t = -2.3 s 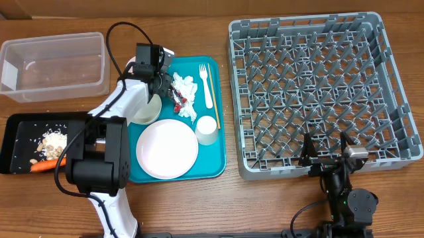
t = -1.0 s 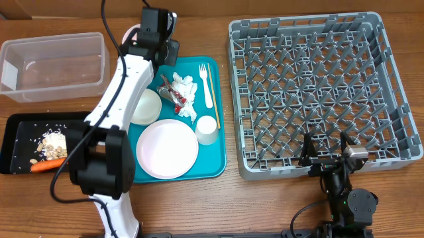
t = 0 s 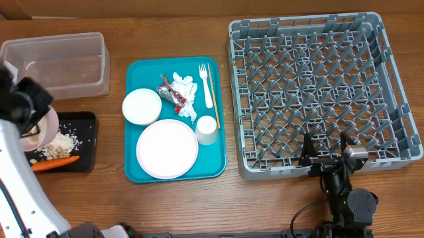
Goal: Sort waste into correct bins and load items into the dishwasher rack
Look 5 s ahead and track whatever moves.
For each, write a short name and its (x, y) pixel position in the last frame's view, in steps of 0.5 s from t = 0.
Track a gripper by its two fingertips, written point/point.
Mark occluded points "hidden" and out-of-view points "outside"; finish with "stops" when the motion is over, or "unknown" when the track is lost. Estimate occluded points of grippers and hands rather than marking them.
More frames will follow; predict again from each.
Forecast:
pink bowl: (37, 128) (50, 130) (62, 132) (60, 129) (59, 127) (57, 125) (57, 122) (73, 103) (102, 72) (120, 55) (131, 58)
rice food scraps: (37, 130) (47, 137) (57, 144) (59, 144) (62, 145) stops
robot's left gripper: (45, 105)/(45, 105) (59, 119)/(59, 118) (55, 121)/(55, 121) (51, 122)/(51, 121) (45, 120)/(44, 120) (43, 119)/(42, 119) (42, 118)/(42, 118) (58, 102)/(58, 102) (136, 61)/(136, 61) (145, 47)/(145, 47) (151, 56)/(152, 56)

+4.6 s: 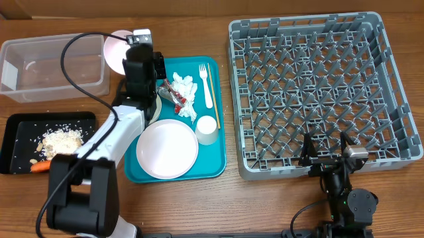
pink bowl: (124, 52) (133, 59) (148, 71) (155, 70) stops
red and silver wrapper: (172, 94) (172, 94) (172, 97) (175, 102) stops
robot's left gripper: (145, 50)/(146, 50) (153, 58)/(154, 58) (157, 66)/(162, 65) (148, 61)/(158, 60) (152, 94)/(181, 89) (146, 131)/(176, 119) (106, 134)/(134, 112) (95, 140)/(118, 113) (89, 134)/(113, 109) (70, 140)/(90, 110) (71, 147)/(90, 116)
robot's right gripper: (307, 134)/(342, 132) (307, 134)/(342, 132) (307, 134)/(342, 132) (307, 134)/(342, 132) (307, 134)/(342, 132) (307, 134)/(342, 132) (307, 134)/(342, 132) (301, 135)/(334, 128) (291, 159)/(309, 133) (303, 116)/(330, 94) (218, 107)/(252, 91)

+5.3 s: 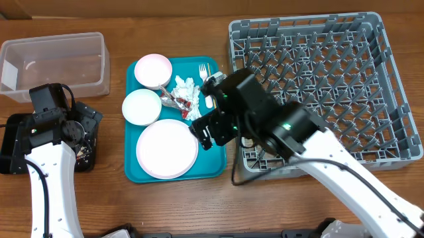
pink bowl: (153, 71) (153, 71) (153, 71) (153, 71) (153, 71) (153, 71) (153, 71) (153, 71) (153, 71) (149, 78) (148, 79)
pink plate: (167, 149) (167, 149) (167, 149) (167, 149) (166, 149) (168, 149) (169, 149) (169, 149) (166, 149) (163, 157) (164, 151)
robot's right gripper: (192, 130)/(222, 111) (194, 143)/(226, 136) (186, 160)/(218, 156) (190, 158)/(211, 157) (185, 162)/(200, 161) (187, 161)/(201, 159) (197, 154)/(211, 153) (188, 161)/(202, 160) (191, 161)/(201, 160) (195, 159)/(196, 159) (194, 155)/(194, 155)

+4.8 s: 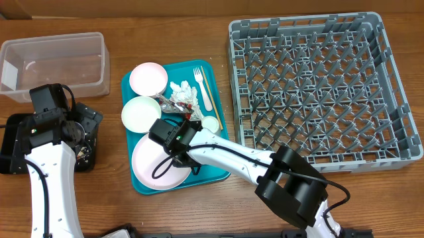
pink plate: (162, 159) (167, 138) (248, 61) (282, 55) (297, 57) (289, 64) stops
white cup: (209, 130) hidden (209, 130) (209, 130) (209, 130) (209, 130) (209, 130) (209, 130) (209, 130) (213, 118) (330, 58)
robot's right gripper: (195, 159)/(195, 159) (203, 133)/(203, 133) (291, 72)/(291, 72) (336, 62)/(336, 62) (324, 70)/(324, 70) (261, 80)/(291, 81) (218, 96)/(252, 97) (195, 129)/(226, 125) (205, 131)/(219, 129) (210, 115)/(227, 112) (334, 47)/(354, 55)

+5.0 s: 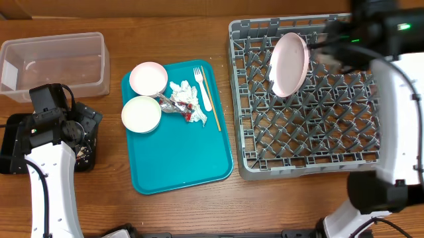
white cup: (330, 58) (333, 76) (329, 91) (323, 99) stops
robot's left gripper: (71, 149)/(90, 118) (71, 149)/(90, 118) (71, 149)/(90, 118) (71, 149)/(90, 118) (80, 150)/(99, 122) (109, 134)/(127, 117) (117, 134)/(131, 119) (113, 129)/(127, 114) (90, 132)/(113, 106) (94, 131)/(116, 108) (94, 139)/(115, 114)
robot's right gripper: (334, 47)/(354, 55) (333, 75)/(349, 84) (321, 80)/(349, 95) (277, 66)/(306, 75) (199, 93)/(226, 90) (211, 87)/(238, 85) (212, 89)/(239, 88) (195, 89)/(221, 84) (180, 110)/(204, 101) (181, 109)/(206, 99) (170, 92)/(194, 84)

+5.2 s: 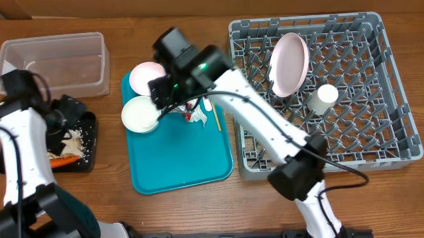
white bowl: (141, 114) (141, 114) (141, 116) (143, 122) (183, 99) (354, 19) (391, 5) (391, 28) (391, 48) (380, 50) (367, 52)
robot's right gripper: (154, 102)/(178, 94) (144, 126)/(164, 121) (151, 127)/(169, 124) (163, 125)/(164, 125) (185, 87)/(185, 87) (389, 25)/(390, 26) (421, 11)/(421, 11) (401, 33)/(402, 33) (401, 48)/(401, 48) (388, 50)/(388, 50) (357, 53)/(365, 51)

